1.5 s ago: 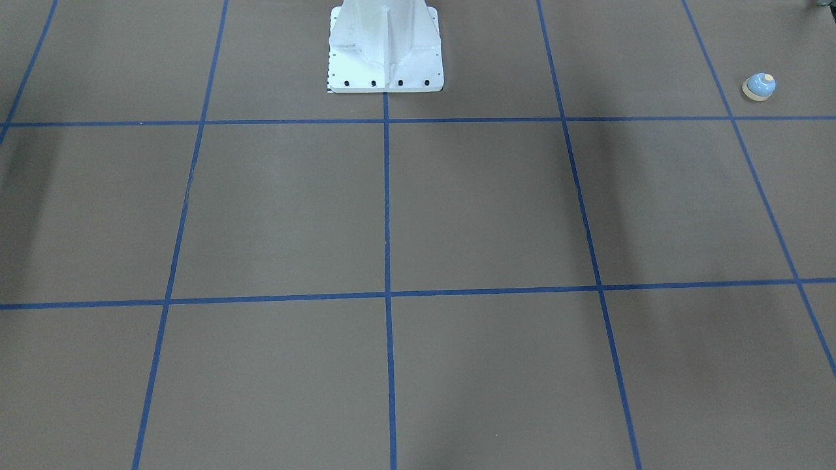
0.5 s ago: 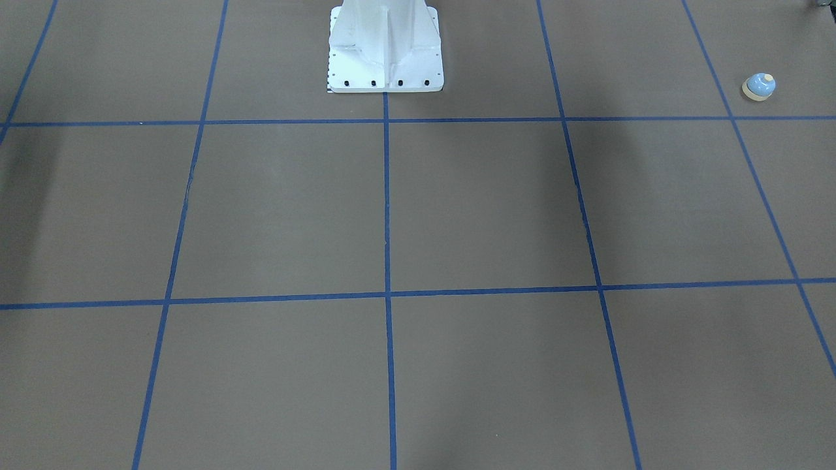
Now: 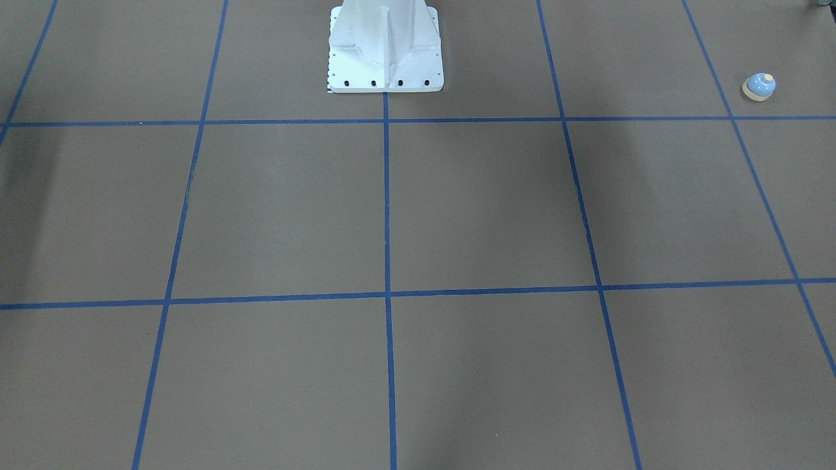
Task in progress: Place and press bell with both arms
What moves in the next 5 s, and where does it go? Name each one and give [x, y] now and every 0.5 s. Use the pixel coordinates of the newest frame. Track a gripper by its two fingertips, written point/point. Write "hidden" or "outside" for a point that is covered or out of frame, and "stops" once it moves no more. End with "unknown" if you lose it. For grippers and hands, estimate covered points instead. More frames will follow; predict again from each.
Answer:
robot's left gripper: outside [799, 76]/[750, 101] [715, 76]/[686, 114] [720, 80]/[711, 122] [744, 78]/[748, 116] [761, 75]/[768, 108] [765, 72]/[773, 103] [758, 68]/[765, 98] stops

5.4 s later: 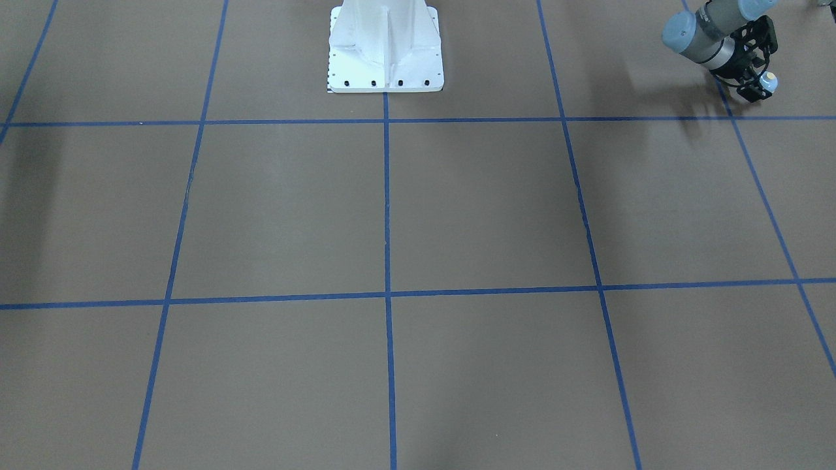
small blue bell: [763, 85] [764, 83] [772, 72] [783, 56] [795, 40] [760, 92] [724, 146] [673, 196] [585, 234] [458, 258] [392, 268]
robot's left gripper: [763, 69]/[768, 98] [765, 70]/[770, 98] [778, 68]/[783, 88] [807, 39]/[810, 62] [801, 29]/[800, 56] [770, 93]/[763, 121] [755, 145]/[739, 174] [695, 201]/[667, 225] [571, 258]/[537, 268] [450, 275]/[416, 275] [394, 285]/[361, 278]

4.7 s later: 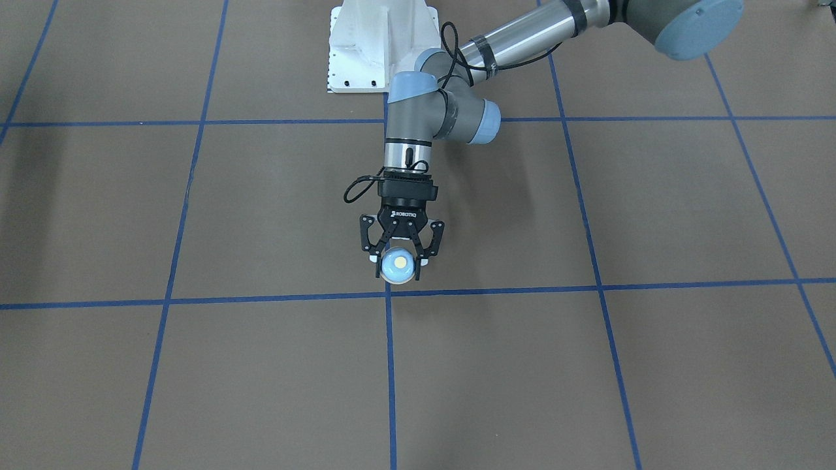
small blue bell: [397, 265] [389, 270] [381, 274] [381, 274] [381, 274] [381, 274] [381, 274] [381, 274] hidden hidden hidden
robot's left gripper: [414, 280]/[380, 278] [394, 288]/[362, 281] [395, 290]/[364, 284] [390, 287]/[343, 276] [424, 319]/[373, 308] [564, 357]/[511, 348] [704, 336]/[648, 322] [762, 292]/[706, 278] [778, 275]/[722, 261] stops
robot's right gripper: outside outside outside outside outside [30, 260]/outside [201, 270]/[143, 268] [318, 260]/[304, 259] [360, 268]/[360, 268] [371, 268]/[371, 268] [381, 271]/[381, 271]

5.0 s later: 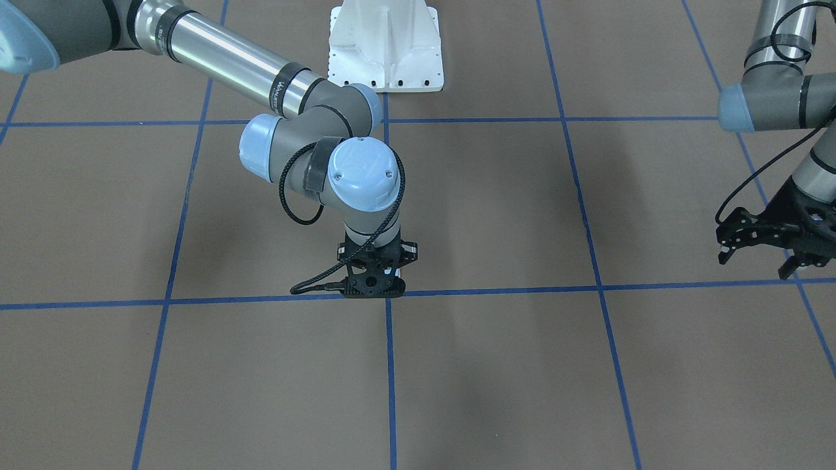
robot's left gripper: [778, 275]/[722, 261] [779, 276]/[723, 262] [779, 277]/[723, 263] [780, 277]/[724, 262] [814, 270]/[756, 255] outside outside outside outside outside outside
robot's right gripper: [381, 271]/[381, 271] [381, 273]/[381, 273] [380, 275]/[380, 275] [392, 272]/[391, 272] [369, 261]/[337, 261] [230, 262]/[170, 270] [91, 255]/[30, 266] outside outside outside outside

